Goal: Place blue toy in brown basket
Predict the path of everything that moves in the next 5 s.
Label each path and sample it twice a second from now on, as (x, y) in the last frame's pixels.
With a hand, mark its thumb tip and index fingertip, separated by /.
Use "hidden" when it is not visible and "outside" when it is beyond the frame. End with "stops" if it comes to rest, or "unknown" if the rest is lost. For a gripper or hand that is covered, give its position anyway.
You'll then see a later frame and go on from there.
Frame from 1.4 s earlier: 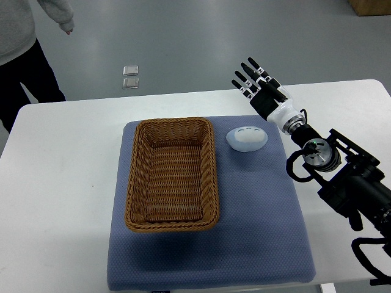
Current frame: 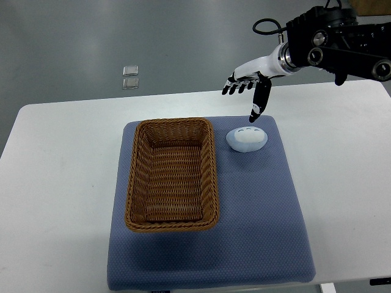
light blue plush toy: (247, 139) (247, 139) (247, 139) (247, 133) (246, 107) (167, 132) (175, 151) (182, 161) (180, 165) stops
five-fingered robot hand: (252, 120)/(224, 93) (249, 135)/(225, 108) (247, 148)/(226, 121) (246, 146)/(229, 121) (243, 114)/(233, 90) (164, 140)/(148, 115) (173, 159)/(159, 136) (181, 171)/(166, 147) (183, 178)/(157, 147) (161, 128)/(139, 89) (274, 77)/(235, 39)

